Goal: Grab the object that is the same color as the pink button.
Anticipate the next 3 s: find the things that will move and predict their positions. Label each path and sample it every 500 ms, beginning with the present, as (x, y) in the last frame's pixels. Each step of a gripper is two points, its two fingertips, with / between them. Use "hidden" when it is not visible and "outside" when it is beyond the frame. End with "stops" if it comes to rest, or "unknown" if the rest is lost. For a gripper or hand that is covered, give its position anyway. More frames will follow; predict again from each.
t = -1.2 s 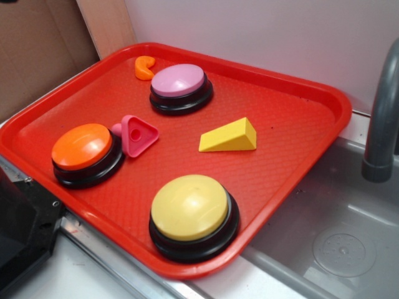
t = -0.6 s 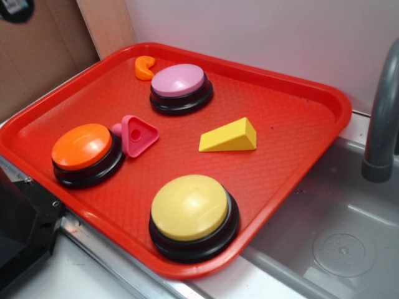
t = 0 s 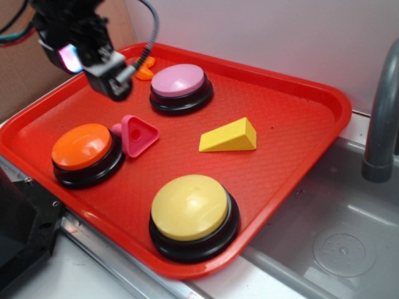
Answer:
pink toy screw with triangular head: (136, 135) (136, 135) (136, 136) (134, 138) (132, 120) (126, 81) (107, 48)
robot's right gripper: (82, 80)/(117, 99) (121, 119)/(158, 139) (131, 128)/(163, 146) (137, 131)/(154, 140) (135, 117)/(151, 125) (140, 70)/(157, 78) (92, 21)/(109, 24)

